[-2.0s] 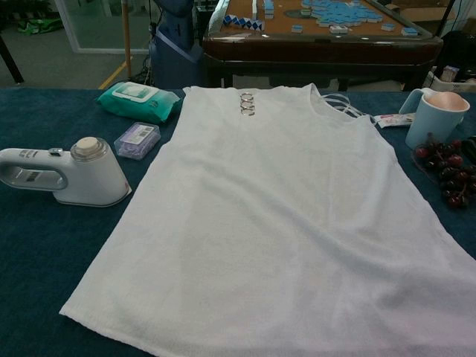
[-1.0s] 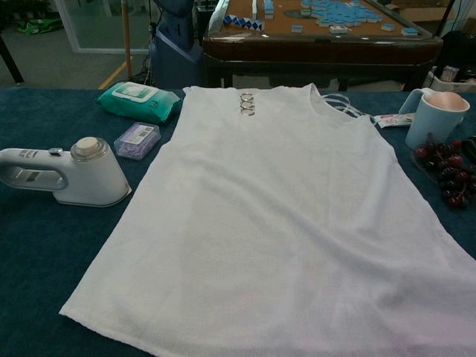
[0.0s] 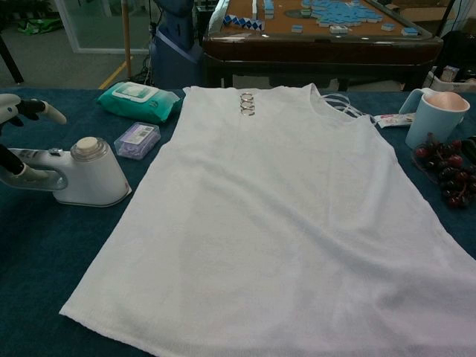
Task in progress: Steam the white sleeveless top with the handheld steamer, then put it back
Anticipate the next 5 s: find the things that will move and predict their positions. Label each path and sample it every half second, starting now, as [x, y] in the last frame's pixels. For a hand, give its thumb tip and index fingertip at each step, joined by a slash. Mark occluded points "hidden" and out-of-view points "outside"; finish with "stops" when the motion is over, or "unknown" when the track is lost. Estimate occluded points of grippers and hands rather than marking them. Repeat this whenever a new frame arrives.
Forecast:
white handheld steamer: [71, 173] [71, 173] [72, 172] [77, 170] [83, 163] [84, 145] [102, 134] [147, 147] [179, 156] [198, 173] [221, 209]
left robot hand: [48, 176]/[65, 123] [47, 174]/[67, 136] [47, 174]/[68, 148] [56, 172]/[71, 150] [64, 166]/[74, 146] [60, 151]/[70, 129] [72, 139]/[86, 112] [118, 149]/[133, 121] [154, 156]/[167, 128] [177, 172]/[185, 144] [200, 205]/[211, 174]
right robot hand: outside outside outside outside outside outside [475, 260]/[410, 182] [460, 313]/[390, 226] [442, 292]/[384, 250] [446, 274]/[383, 255] [448, 270]/[384, 256]

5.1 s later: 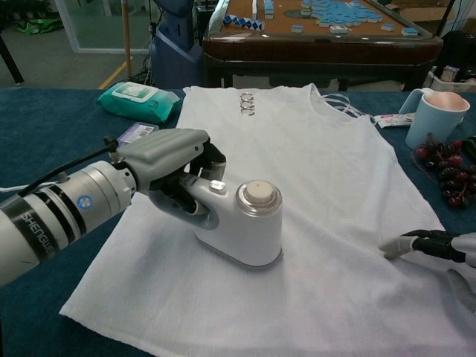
white handheld steamer: [226, 216] [213, 208] [189, 183] [179, 166] [209, 165] [234, 178] [222, 191] [201, 200] [182, 214] [167, 230] [144, 243]
left robot hand: [205, 212]/[216, 181] [194, 206]/[202, 178] [173, 183]/[181, 156] [163, 165]/[172, 139] [191, 162]/[201, 134] [216, 174]/[224, 146] [205, 186]/[213, 159] [184, 195]/[195, 167] [163, 207]/[175, 179] [144, 226]/[159, 195] [117, 238]/[136, 207]

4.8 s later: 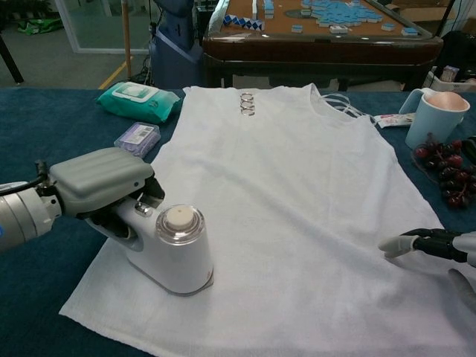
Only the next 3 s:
white handheld steamer: [158, 240] [123, 248] [83, 204] [57, 176] [46, 169] [47, 175] [47, 179]
left robot hand: [132, 235]/[150, 204] [95, 243]/[115, 213] [60, 200]/[80, 169] [36, 176]/[50, 146] [23, 171]/[36, 140] [12, 178]/[42, 131] [6, 183]/[46, 125]
right robot hand: [449, 269]/[385, 256] [453, 267]/[387, 252] [463, 217]/[404, 155] [472, 171]/[428, 96] [475, 148]/[446, 78] [475, 151]/[451, 80] [475, 152]/[454, 80]

